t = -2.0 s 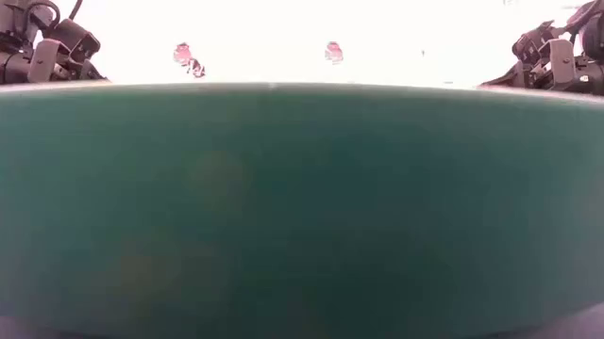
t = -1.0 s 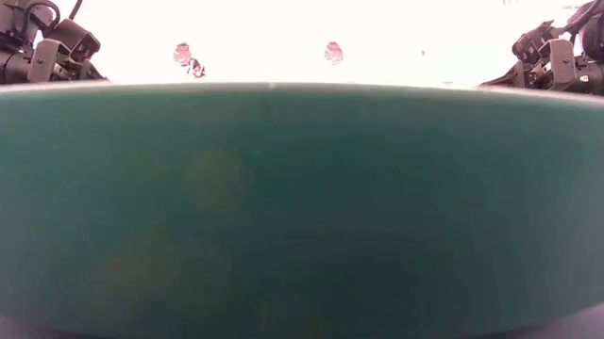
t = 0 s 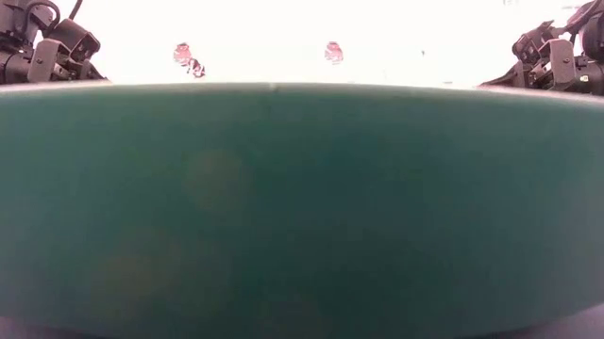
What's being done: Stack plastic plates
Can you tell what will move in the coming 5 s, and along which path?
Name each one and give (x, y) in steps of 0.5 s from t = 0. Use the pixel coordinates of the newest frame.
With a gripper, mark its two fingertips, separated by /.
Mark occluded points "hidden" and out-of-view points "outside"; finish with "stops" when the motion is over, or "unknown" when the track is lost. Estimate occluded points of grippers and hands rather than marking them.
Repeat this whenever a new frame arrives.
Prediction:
dark teal plastic plate: (302, 209) (302, 209) (302, 209) (302, 209) (302, 209) (302, 209) (302, 209) (302, 209) (302, 209) (302, 209) (302, 191)
robot's left gripper: (149, 105)/(145, 101) (150, 100)/(146, 98) (153, 59)/(149, 49) (154, 57)/(151, 46) (149, 35)/(146, 24) (149, 36)/(146, 25) (145, 23)/(141, 11) (147, 28)/(143, 15) (151, 42)/(147, 29) (152, 49)/(149, 37) (152, 50)/(149, 37)
robot's right gripper: (459, 102)/(457, 104) (458, 96)/(456, 98) (456, 74)/(455, 79) (444, 45)/(443, 51) (391, 53)/(392, 58) (347, 11)/(347, 17) outside (301, 44)/(301, 51) (345, 160)/(349, 164) (400, 191)/(416, 193) (373, 188)/(390, 189)

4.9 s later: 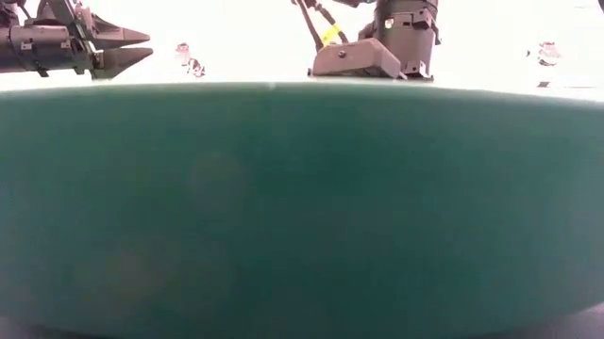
dark teal plastic plate: (302, 209) (302, 118) (302, 165) (302, 199) (302, 213) (302, 210) (302, 206) (291, 178) (272, 135) (253, 92) (237, 119)
robot's left gripper: (152, 50)/(149, 38) (153, 52)/(150, 40) (153, 53)/(150, 41) (153, 54)/(150, 42) (153, 55)/(150, 43) (154, 59)/(151, 47) (154, 59)/(151, 47) (154, 59)/(151, 47) (152, 47)/(148, 33) (147, 31)/(143, 18) (130, 2)/outside
robot's right gripper: (378, 189)/(395, 190) (350, 199)/(368, 199) (336, 194)/(348, 196) (342, 191)/(342, 191) (367, 150)/(370, 153) (365, 167)/(383, 178) (368, 200)/(378, 203) (366, 189)/(367, 189) (343, 77)/(343, 78) (306, 108)/(306, 108) (280, 143)/(280, 143)

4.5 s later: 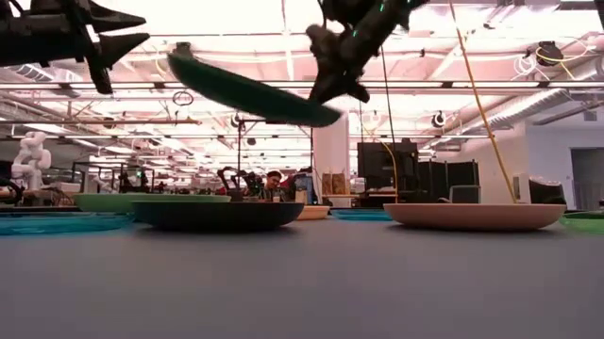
dark teal plastic plate: (253, 92) (237, 119) (221, 145) (204, 168) (183, 179) (163, 190) (151, 197) stops
pink plastic plate: (475, 216) (475, 216) (475, 216) (475, 216) (475, 216) (475, 216) (475, 216) (475, 216) (475, 216) (461, 214) (425, 195)
robot's left gripper: (147, 31)/(143, 18) (130, 2)/outside (131, 3)/outside (131, 3)/outside (131, 3)/outside (133, 6)/outside (135, 10)/outside stops
robot's right gripper: (306, 108)/(306, 108) (280, 143)/(280, 143) (271, 155)/(272, 155) (259, 145)/(261, 146) (250, 133)/(259, 140) (246, 141)/(256, 147) (262, 175)/(273, 179) (345, 185)/(355, 187) (388, 193)/(400, 191) (394, 220)/(403, 218) (396, 198)/(396, 198)

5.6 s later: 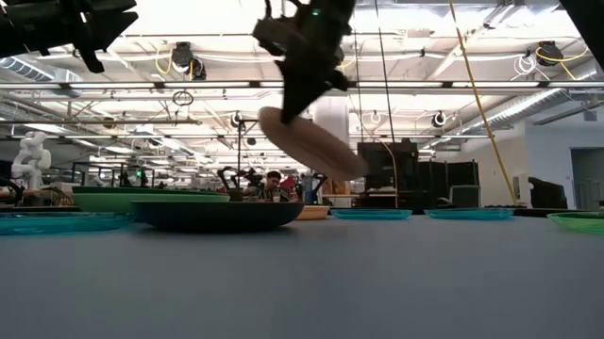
pink plastic plate: (312, 144) (259, 124) (219, 117) hidden hidden hidden hidden hidden hidden hidden hidden
robot's right gripper: (284, 124)/(284, 124) (237, 104)/(238, 104) (202, 100)/(203, 100) (199, 139)/(199, 138) (188, 147)/(192, 145) (200, 145)/(207, 144) (264, 156)/(275, 159) (279, 156)/(290, 152) (293, 147)/(299, 142) (331, 160)/(335, 155) (311, 172)/(327, 183)

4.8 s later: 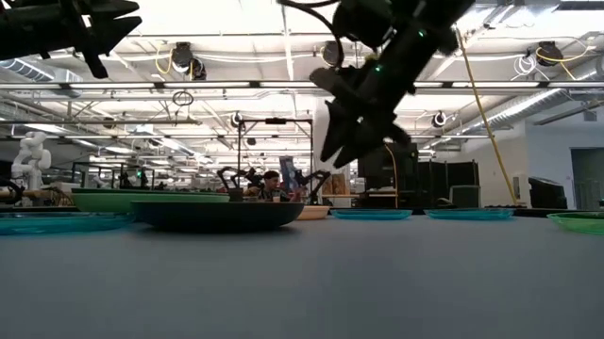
black plastic plate: (218, 216) (218, 216) (218, 216) (215, 216) (214, 213) (232, 169) (217, 157) (199, 169) (179, 185) (158, 193) (158, 193)
robot's left gripper: (140, 17)/(137, 5) (140, 18)/(137, 6) (140, 18)/(137, 6) (140, 18)/(137, 6) (140, 18)/(137, 6) (139, 17)/(137, 5) (139, 16)/(136, 4) (139, 16)/(136, 4) (139, 16)/(136, 4) (142, 22)/(139, 10) (161, 33)/(158, 20)
robot's right gripper: (321, 160)/(333, 167) (294, 188)/(312, 198) (275, 207)/(292, 217) (269, 214)/(281, 218) (274, 211)/(275, 212) (284, 163)/(284, 163) (259, 151)/(260, 151) (239, 161)/(243, 162) (234, 157)/(245, 163) (224, 147)/(236, 151) (291, 109)/(299, 110)

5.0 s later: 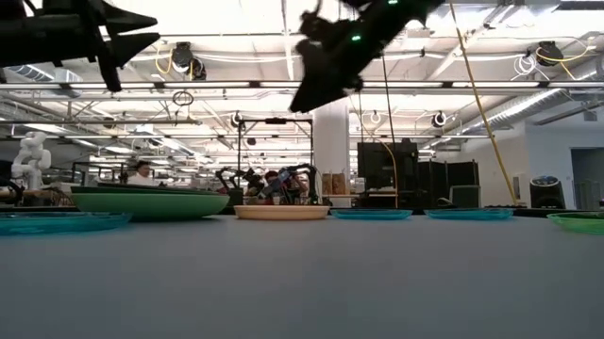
robot's left gripper: (161, 33)/(158, 20) (204, 42)/(202, 27) (96, 101)/(89, 92) outside outside outside outside outside outside outside (126, 88)/(127, 88)
robot's right gripper: (291, 109)/(299, 110) (324, 68)/(329, 73) (336, 89)/(339, 92) stops

